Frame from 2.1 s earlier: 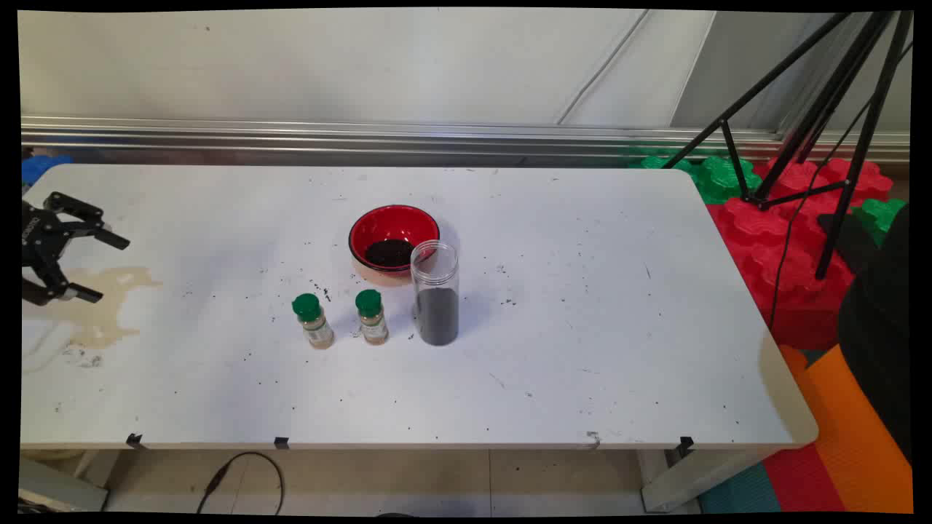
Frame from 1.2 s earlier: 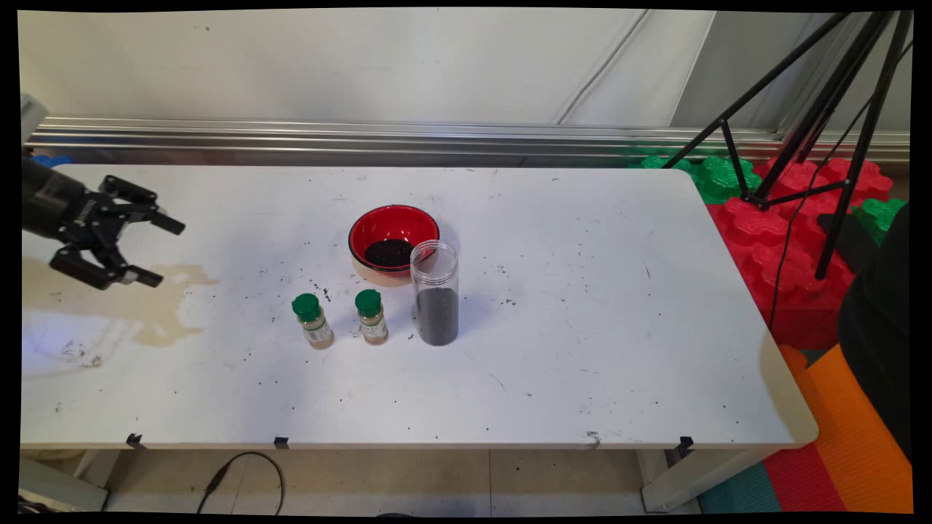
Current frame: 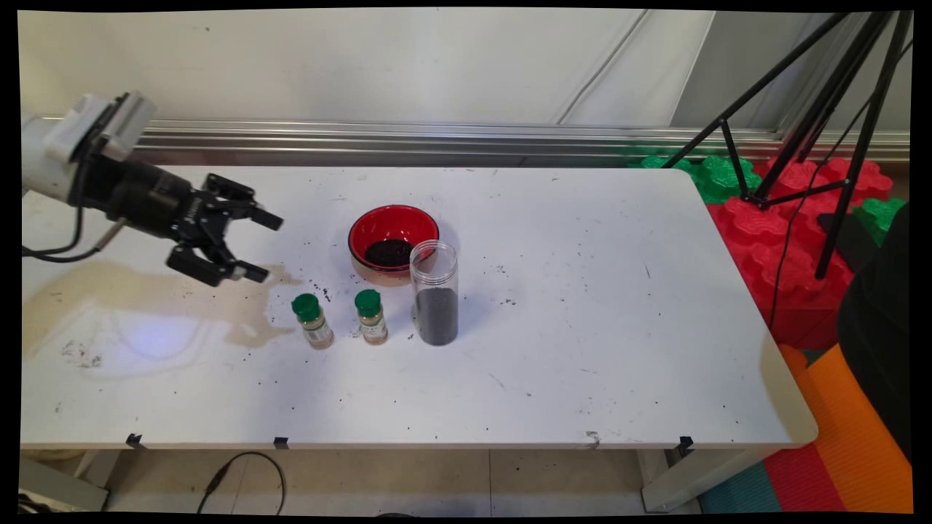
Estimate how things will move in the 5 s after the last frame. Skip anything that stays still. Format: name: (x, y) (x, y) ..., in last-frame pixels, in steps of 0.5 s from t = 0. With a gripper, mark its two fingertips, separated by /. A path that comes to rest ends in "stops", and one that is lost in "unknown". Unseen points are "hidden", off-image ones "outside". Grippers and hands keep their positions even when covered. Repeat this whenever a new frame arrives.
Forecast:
clear jar of dark grains: (435, 294) (435, 294) (435, 294) (435, 294) (435, 294) (435, 294) (435, 294) (436, 294) (437, 293) (438, 293) (443, 267)
black robot gripper: (281, 224)/(266, 277) (321, 230)/(308, 282) (359, 236)/(348, 288) (388, 242)/(379, 294) (409, 248)/(402, 300) (427, 252)/(423, 304) (436, 253)/(432, 306) (443, 255)/(440, 307) (448, 259)/(446, 303) (453, 263)/(451, 300) (456, 237)/(456, 272)

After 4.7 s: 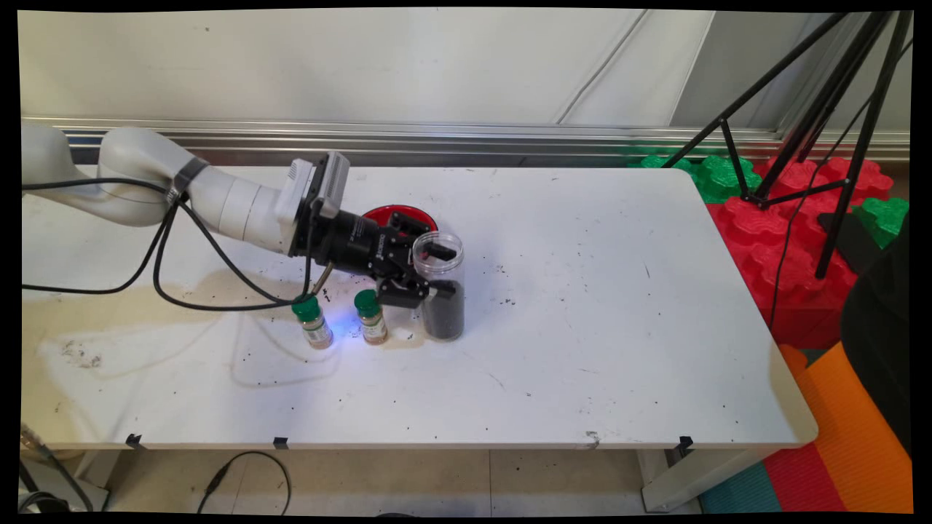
clear jar of dark grains: (441, 287) (444, 251) (443, 217) (434, 191) (419, 166) (409, 152) (400, 144) (395, 146) (390, 150) (386, 155) (383, 160)
black robot gripper: (456, 256)/(454, 293) (457, 220)/(458, 255) (455, 187)/(458, 219) (444, 161)/(447, 192) (431, 138)/(434, 169) (417, 125)/(421, 156) (408, 117)/(411, 150) (405, 122)/(406, 155) (402, 128)/(402, 162) (400, 137)/(398, 169) (397, 145)/(394, 177)

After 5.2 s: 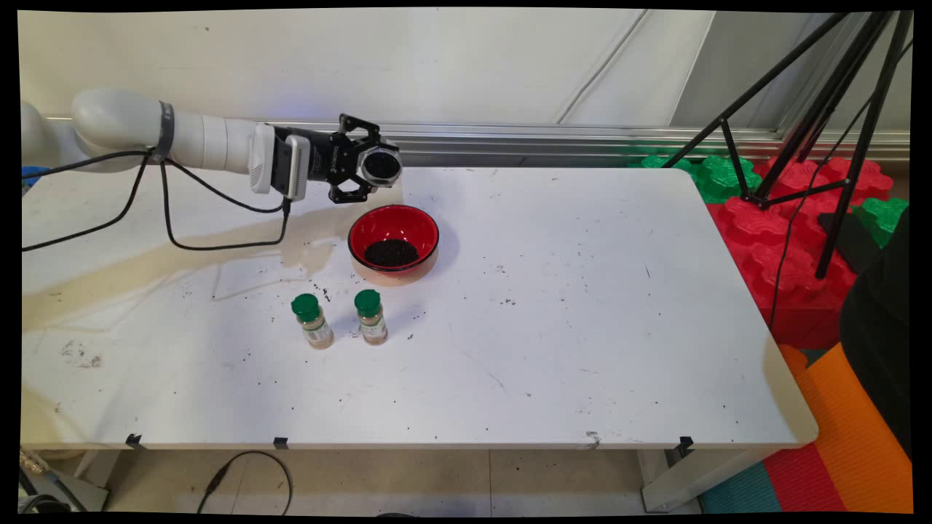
clear jar of dark grains: (382, 162) (378, 164) (374, 163) (372, 159) (373, 155) (375, 150) (377, 146) (380, 141) stops

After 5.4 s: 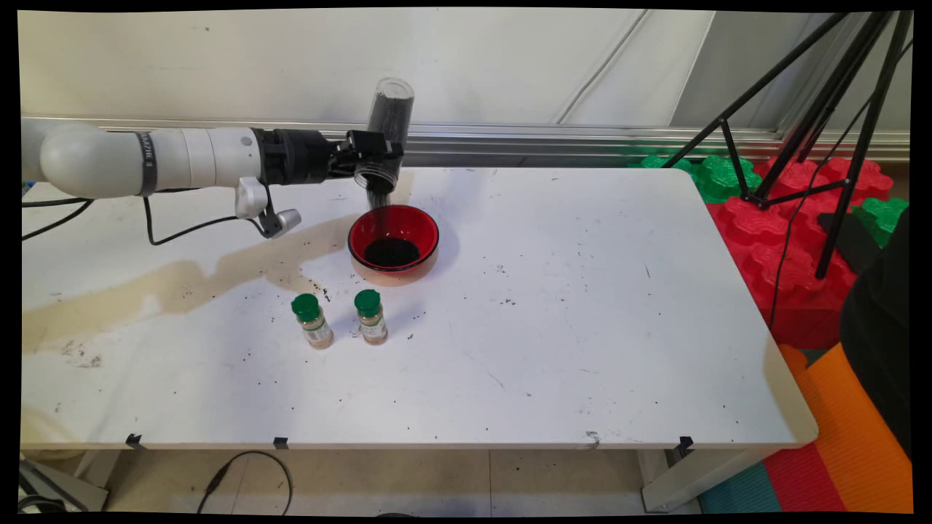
clear jar of dark grains: (384, 135) (386, 135) (387, 136) (387, 138) (387, 140) (387, 141) (389, 146) (387, 152) (385, 158) (381, 157) (377, 150)
black robot gripper: (402, 153)/(393, 167) (403, 154)/(394, 167) (403, 155)/(395, 168) (403, 157)/(395, 170) (403, 159)/(396, 172) (403, 160)/(396, 173) (403, 163)/(396, 178) (403, 166)/(396, 184) (401, 161)/(396, 187) (398, 150)/(394, 183) (396, 133)/(392, 171)

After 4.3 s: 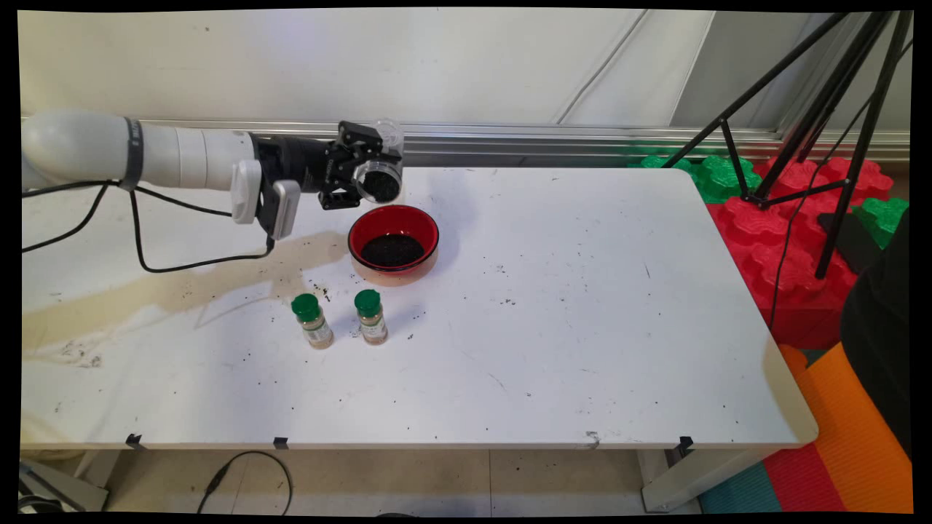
clear jar of dark grains: (383, 159) (378, 153) (377, 143) (383, 136) (396, 147) (414, 172) (432, 196) (435, 222) (437, 249) (438, 275) (437, 288)
black robot gripper: (399, 156)/(395, 186) (396, 139)/(392, 175) (395, 121)/(392, 161) (397, 108)/(397, 151) (408, 115)/(410, 158) (426, 136)/(429, 179) (443, 157)/(447, 200) (448, 185)/(451, 227) (450, 214)/(452, 255) (452, 243)/(453, 282) (451, 258)/(450, 295)

